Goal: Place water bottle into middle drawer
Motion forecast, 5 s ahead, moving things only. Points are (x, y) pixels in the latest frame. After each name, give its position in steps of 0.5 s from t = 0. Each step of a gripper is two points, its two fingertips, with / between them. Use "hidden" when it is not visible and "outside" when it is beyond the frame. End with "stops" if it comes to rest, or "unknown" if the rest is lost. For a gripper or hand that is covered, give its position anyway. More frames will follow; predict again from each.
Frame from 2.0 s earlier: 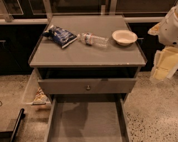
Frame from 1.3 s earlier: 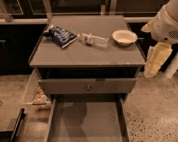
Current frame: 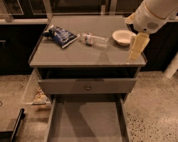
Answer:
robot gripper with yellow fingers: (130, 61)/(125, 21) (121, 56)/(118, 18) (115, 53)/(115, 17) (109, 53)/(111, 19) (100, 54)/(105, 22) (94, 53)/(103, 26) (90, 52)/(100, 27) (90, 49)/(97, 31) (89, 45)/(94, 34) (91, 44)/(94, 34) (92, 43)/(95, 34)

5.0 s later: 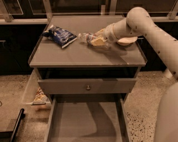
clear plastic water bottle: (95, 40) (98, 44) (102, 47) (111, 53) (118, 64) (118, 76) (117, 82) (113, 89) (109, 97) (105, 104) (101, 108)
robot gripper with yellow fingers: (92, 43)/(95, 34) (95, 48)/(98, 37) (100, 51)/(103, 39) (109, 59)/(112, 46) (117, 70)/(118, 57) (117, 83)/(119, 69) (116, 88)/(118, 74) (113, 96)/(115, 83) (109, 103)/(111, 91) (106, 110)/(107, 98) (102, 114)/(103, 103)

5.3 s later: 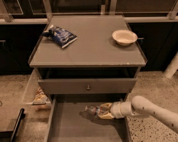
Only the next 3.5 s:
clear plastic water bottle: (98, 111) (95, 115) (94, 116) (94, 117) (94, 119) stops
robot gripper with yellow fingers: (99, 116)/(100, 106) (96, 119)/(97, 110) (94, 121)/(95, 111) (94, 121)/(95, 112) (93, 124)/(95, 111) (96, 129)/(99, 105) (102, 131)/(104, 102) (107, 132)/(108, 101)

